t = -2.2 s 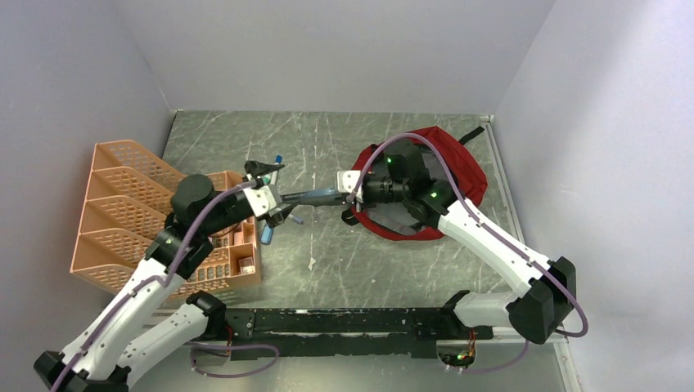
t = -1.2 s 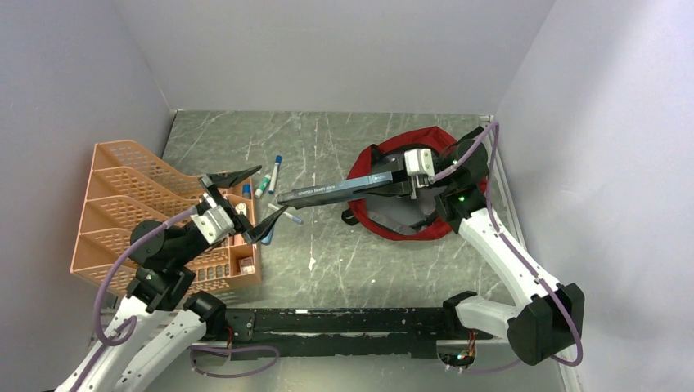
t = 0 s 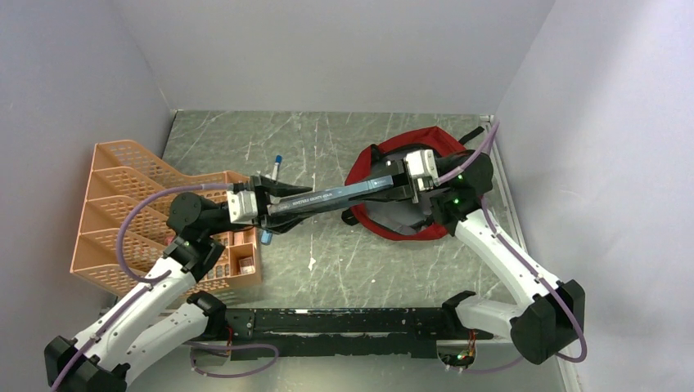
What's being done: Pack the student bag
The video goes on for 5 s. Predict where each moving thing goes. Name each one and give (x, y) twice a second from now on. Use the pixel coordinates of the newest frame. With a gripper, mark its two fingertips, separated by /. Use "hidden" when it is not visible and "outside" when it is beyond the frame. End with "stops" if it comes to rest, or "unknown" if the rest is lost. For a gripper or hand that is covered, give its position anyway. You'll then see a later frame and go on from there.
dark blue book: (335, 197) (325, 191) (316, 185) (306, 180) (301, 184) (303, 187) (304, 190) (307, 190) (318, 187) (333, 188) (345, 180)
red backpack: (415, 184) (415, 184) (415, 184) (415, 184) (415, 184) (415, 184) (415, 184) (411, 184) (394, 185) (380, 186) (375, 186)
robot's left gripper: (312, 191)/(315, 212) (313, 199)/(314, 210) (311, 199)/(312, 204) (295, 187)/(299, 189) (292, 188)/(296, 189) (296, 194)/(299, 194) (295, 196)/(299, 197) (296, 197)/(299, 198) (309, 190)/(312, 190) (323, 196)/(325, 195) (340, 186)/(342, 184)
robot's right gripper: (348, 195)/(347, 189) (346, 195)/(345, 189) (346, 195)/(344, 166) (357, 153)/(373, 132) (389, 157)/(411, 149) (398, 181)/(415, 172) (405, 184)/(415, 178) (408, 174)/(408, 174) (384, 166)/(384, 166) (379, 153)/(379, 153) (376, 154)/(377, 154)

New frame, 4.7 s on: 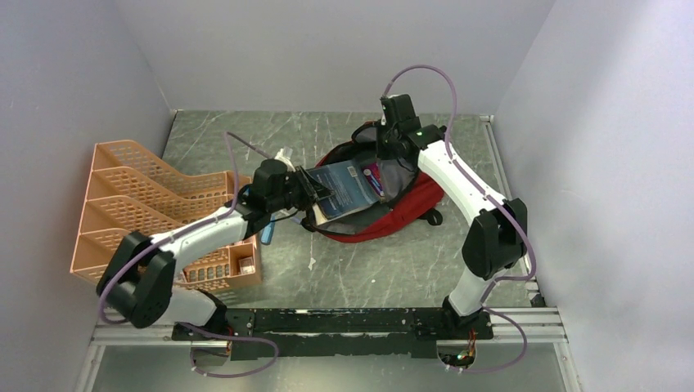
dark blue book: (342, 191) (348, 170) hidden hidden hidden hidden hidden (378, 182) (378, 182) (378, 182) hidden
robot's left gripper: (332, 195)/(334, 193) (348, 173)/(350, 171) (368, 170)/(370, 167) (395, 170)/(397, 168) (400, 172)/(402, 170) (388, 177)/(403, 166) (365, 179)/(382, 169) (321, 187)/(345, 183) (285, 220)/(312, 215) (298, 217)/(306, 216) (302, 213)/(302, 213)
robot's right gripper: (378, 154)/(378, 154) (374, 154)/(374, 154) (373, 154)/(373, 154) (374, 153)/(374, 153) (375, 155)/(375, 155) (374, 157)/(374, 157) (377, 157)/(377, 157) (378, 159)/(378, 159) (377, 160)/(377, 160) (374, 163)/(375, 163) (356, 177)/(371, 173)

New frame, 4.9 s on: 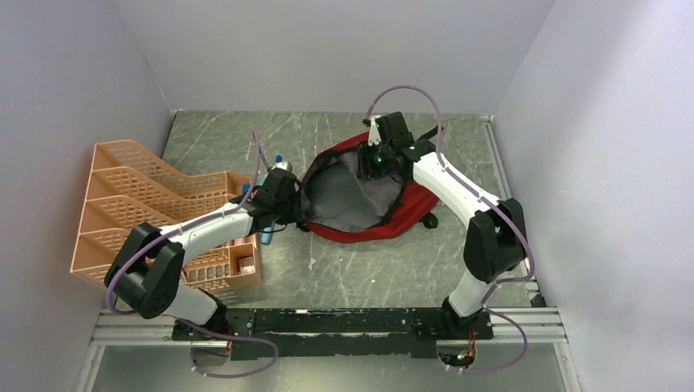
robot's right gripper: (358, 177)/(370, 174) (382, 163)/(403, 162) (393, 175)/(410, 177) (391, 183)/(403, 184) (394, 186)/(405, 187) (373, 180)/(373, 180) (334, 210)/(334, 210) (332, 224)/(339, 215) (338, 181)/(344, 180) (322, 188)/(323, 188) (348, 177)/(358, 176)

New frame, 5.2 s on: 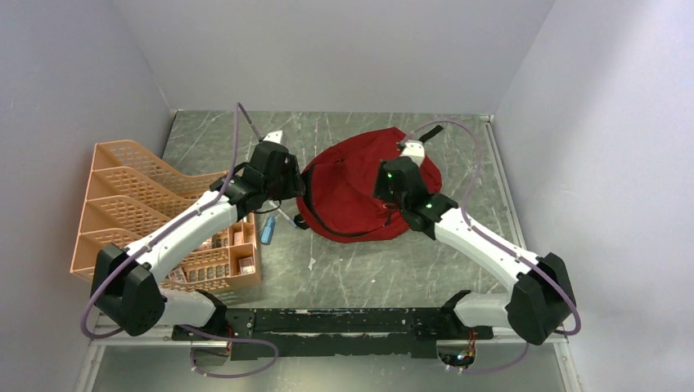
robot's left gripper: (288, 189)/(304, 186) (333, 189)/(353, 195) (377, 223)/(392, 232) (388, 221)/(400, 227) (386, 218)/(397, 222) (387, 219)/(390, 220) (380, 221)/(380, 221) (361, 224)/(361, 224) (360, 226)/(360, 226) (364, 229)/(364, 229) (362, 222)/(362, 222)
robot's right gripper: (376, 182)/(393, 185) (404, 204)/(419, 211) (406, 205)/(418, 212) (404, 206)/(414, 213) (404, 207)/(414, 213) (403, 208)/(414, 214) (404, 209)/(414, 215) (407, 211)/(417, 217) (396, 206)/(410, 218) (385, 220)/(397, 236) (394, 226)/(394, 226)

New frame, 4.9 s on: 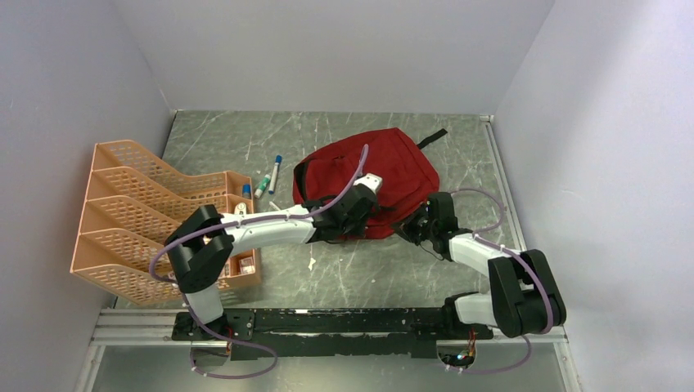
red backpack: (367, 184) (374, 184) (378, 184) (380, 185) (380, 185) (380, 185) (380, 185) (379, 186) (379, 189) (378, 191) (381, 197)
robot's left gripper: (363, 224)/(363, 224) (346, 209)/(346, 209) (328, 196)/(328, 196) (328, 198)/(328, 198) (328, 200)/(328, 200) (325, 205)/(325, 205) (325, 205)/(325, 205) (324, 192)/(324, 192) (320, 164)/(320, 164) (323, 165)/(323, 165) (342, 197)/(342, 197)
robot's right gripper: (392, 226)/(392, 226) (410, 223)/(410, 223) (419, 220)/(419, 220) (419, 185)/(435, 193) (350, 209)/(366, 202) (344, 230)/(355, 216) (338, 218)/(342, 210) (346, 219)/(346, 219) (351, 229)/(351, 229) (357, 245)/(362, 232) (355, 226)/(363, 213)

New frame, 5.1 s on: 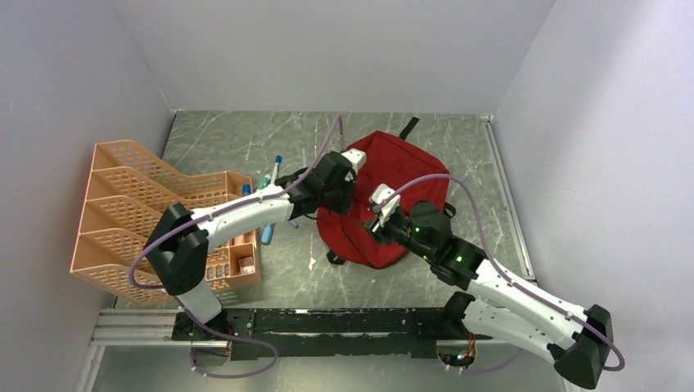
robot's left gripper: (353, 206)/(353, 206) (355, 212)/(355, 212) (345, 208)/(345, 208) (345, 209)/(345, 209) (342, 206)/(342, 206) (340, 190)/(340, 190) (344, 182)/(344, 182) (333, 165)/(346, 167) (283, 158)/(305, 156) (336, 171)/(357, 178) (407, 195)/(422, 214)
robot's right gripper: (359, 220)/(369, 208) (368, 215)/(380, 207) (346, 231)/(362, 222) (341, 233)/(349, 229) (345, 236)/(345, 236) (342, 245)/(342, 245) (342, 249)/(343, 249) (336, 245)/(336, 244) (312, 218)/(320, 212) (414, 177)/(426, 182) (439, 212)/(447, 221)

